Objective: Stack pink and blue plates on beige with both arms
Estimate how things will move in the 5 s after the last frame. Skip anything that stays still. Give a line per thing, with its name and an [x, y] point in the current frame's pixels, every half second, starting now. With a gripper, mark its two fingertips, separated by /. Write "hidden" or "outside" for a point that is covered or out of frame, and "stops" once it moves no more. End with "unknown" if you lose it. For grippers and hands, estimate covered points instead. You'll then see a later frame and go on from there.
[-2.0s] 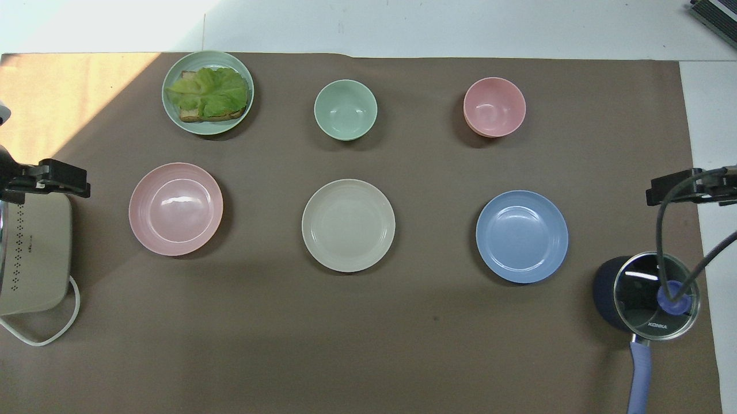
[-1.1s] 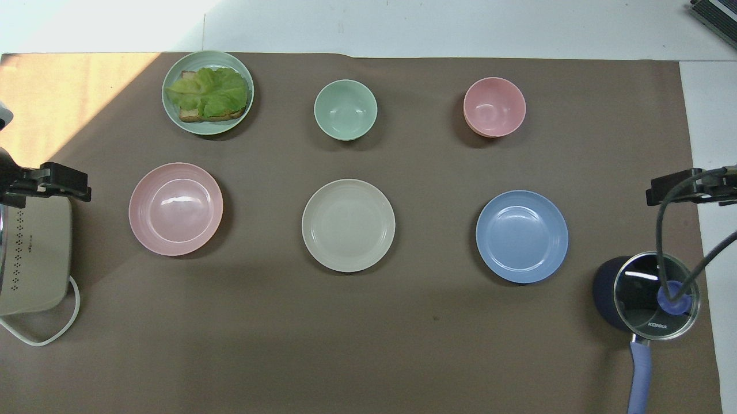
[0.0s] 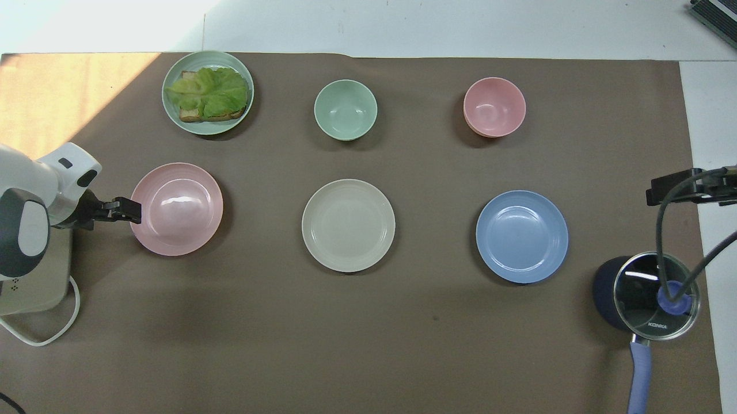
pink plate: [176, 208] [177, 210] [178, 225] [183, 213] [250, 208] [342, 222] [348, 227] stops
robot's left gripper: [146, 216]/[103, 221] [151, 226]/[123, 230] [130, 225]/[128, 225] [119, 212]/[116, 213] [232, 212]/[230, 213] [302, 230]/[300, 231] [306, 226]/[276, 232] [182, 196]/[130, 204] [120, 189]/[61, 194] [76, 185]/[15, 192] [78, 187]/[17, 194]
robot's right gripper: [721, 199]/[652, 198] [721, 199]/[653, 198] [721, 199]/[653, 198] [721, 199]/[653, 198] [724, 199]/[655, 198] [724, 199]/[656, 198] [724, 199]/[656, 198] [726, 189]/[658, 187] [687, 191]/[627, 188] [626, 208]/[579, 206] [597, 219]/[555, 218]

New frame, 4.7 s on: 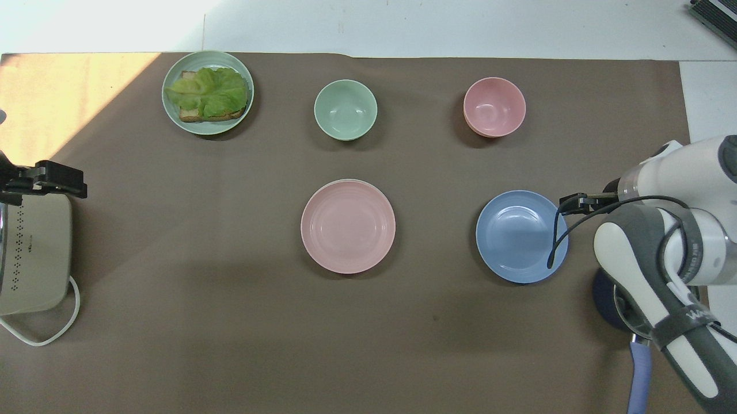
blue plate: [522, 236] [522, 236] [521, 236] [518, 235] [518, 225] [479, 201] [409, 209] [367, 224] [350, 224] stops
robot's right gripper: [610, 213]/[565, 212] [597, 225]/[556, 224] [574, 236]/[546, 234] [562, 234]/[557, 234] [564, 219]/[563, 219] [528, 194]/[526, 194] [460, 207]/[458, 207] [416, 225]/[414, 225] [394, 221]/[393, 221] [409, 217]/[380, 216] [445, 207]/[402, 204]

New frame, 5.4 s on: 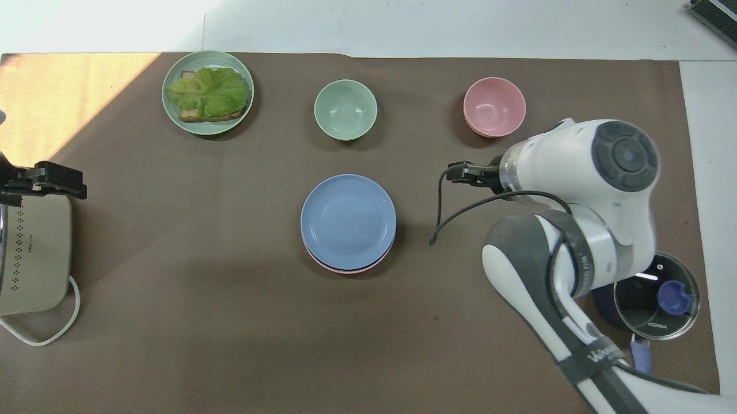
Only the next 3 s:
robot's right gripper: [534, 180]/[488, 170] [658, 172]/[600, 161] [716, 186]/[648, 176] [717, 190]/[649, 181] stops

